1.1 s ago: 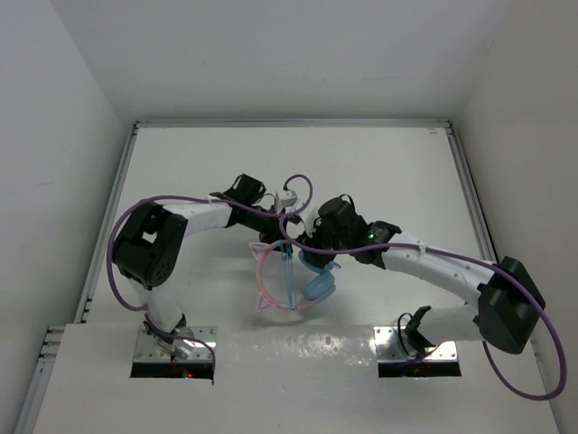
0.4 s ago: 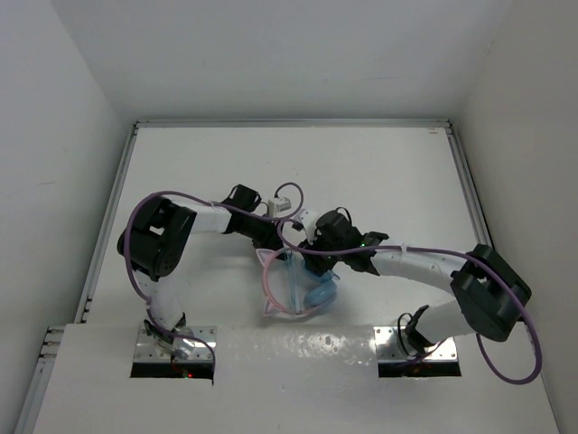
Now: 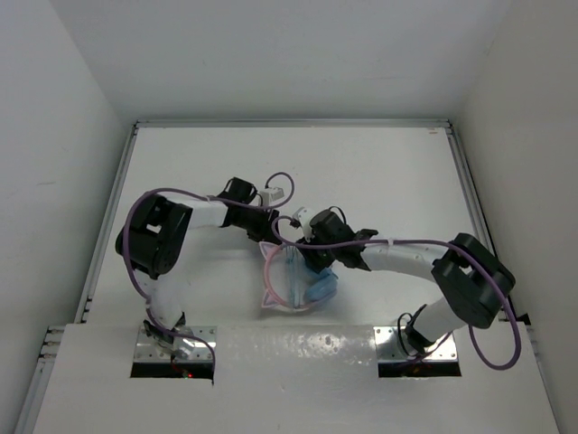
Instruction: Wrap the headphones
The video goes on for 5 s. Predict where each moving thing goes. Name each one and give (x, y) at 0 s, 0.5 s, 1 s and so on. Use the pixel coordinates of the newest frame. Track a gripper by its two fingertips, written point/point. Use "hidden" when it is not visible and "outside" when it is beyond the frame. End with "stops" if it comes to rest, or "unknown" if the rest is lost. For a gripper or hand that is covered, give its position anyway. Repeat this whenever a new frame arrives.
pink and blue cat-ear headphones: (299, 278) (295, 259) stops
robot's left gripper: (277, 245)/(282, 248) (263, 234)/(271, 236) (234, 230)/(251, 233) (210, 203)/(239, 209) (196, 179)/(229, 184) (178, 197)/(212, 197) (176, 201)/(210, 200) (176, 202)/(210, 200) (173, 207)/(207, 205) stops
robot's right gripper: (309, 262)/(318, 253) (309, 244)/(319, 237) (303, 239)/(321, 224) (291, 225)/(316, 205) (355, 183)/(388, 184) (394, 203)/(425, 216) (405, 201)/(437, 217) (373, 182)/(377, 184) (297, 195)/(297, 195) (293, 218)/(293, 218) (312, 234)/(312, 234)

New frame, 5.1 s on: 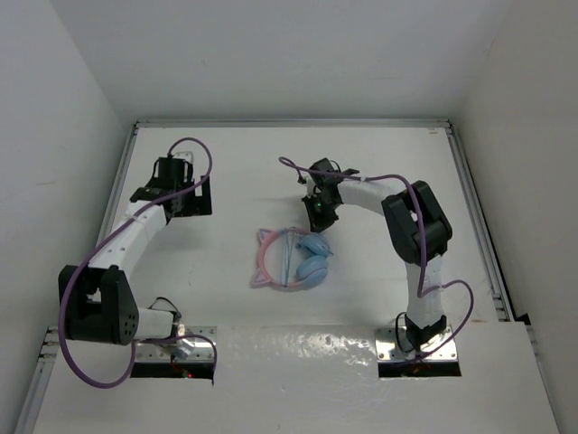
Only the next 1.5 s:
robot's left gripper: (172, 210)/(206, 209) (173, 211)/(207, 209) (155, 210)/(189, 205) (154, 210)/(189, 205)
robot's right gripper: (313, 234)/(314, 234) (330, 178)/(355, 178) (408, 198)/(439, 210) (408, 200)/(439, 213)

